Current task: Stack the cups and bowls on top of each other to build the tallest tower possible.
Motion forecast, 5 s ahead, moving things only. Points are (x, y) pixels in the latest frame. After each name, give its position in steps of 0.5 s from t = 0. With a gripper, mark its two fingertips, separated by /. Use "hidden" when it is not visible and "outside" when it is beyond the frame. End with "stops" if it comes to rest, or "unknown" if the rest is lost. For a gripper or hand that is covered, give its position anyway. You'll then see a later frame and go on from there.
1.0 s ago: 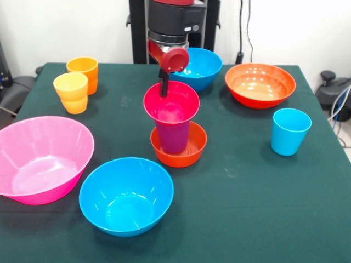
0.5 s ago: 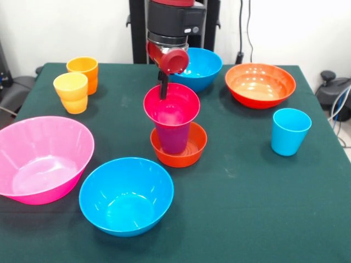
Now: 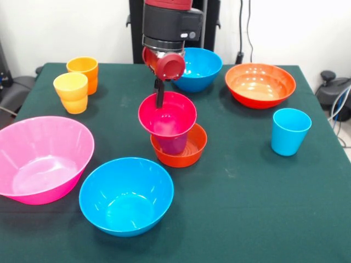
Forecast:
small magenta bowl: (167, 115) (165, 126) (176, 130) (193, 129) (206, 122) (216, 108) (208, 100) (199, 99) (199, 99) (199, 99) (201, 97)
translucent purple cup: (171, 135) (170, 140) (177, 141) (191, 139) (204, 133) (217, 118) (215, 110) stops
small orange bowl: (179, 144) (179, 144) (181, 143) (190, 141) (203, 135) (217, 123) (219, 120) stops
gripper: (157, 104)/(157, 104) (152, 119)/(152, 119) (165, 123)/(165, 123) (180, 122)/(180, 122) (196, 115)/(196, 115) (209, 97)/(209, 97) (198, 90)/(198, 90) (189, 88)/(189, 88) stops

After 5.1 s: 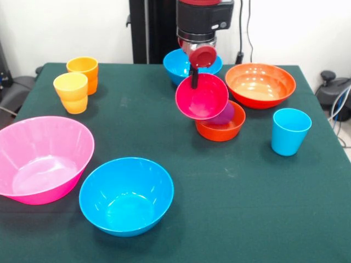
small magenta bowl: (202, 96) (211, 94) (214, 93) (212, 92) (216, 92) (229, 93) (246, 91) (254, 89) (247, 103) (235, 135) (232, 142)
gripper: (192, 86)/(192, 86) (202, 83)/(202, 83) (204, 83)/(204, 83) (200, 82)/(200, 82) (204, 82)/(204, 82) (219, 83)/(219, 83) (236, 82)/(236, 82) (251, 72)/(251, 72) (231, 93)/(231, 93) (225, 123)/(225, 123) (221, 130)/(221, 130)

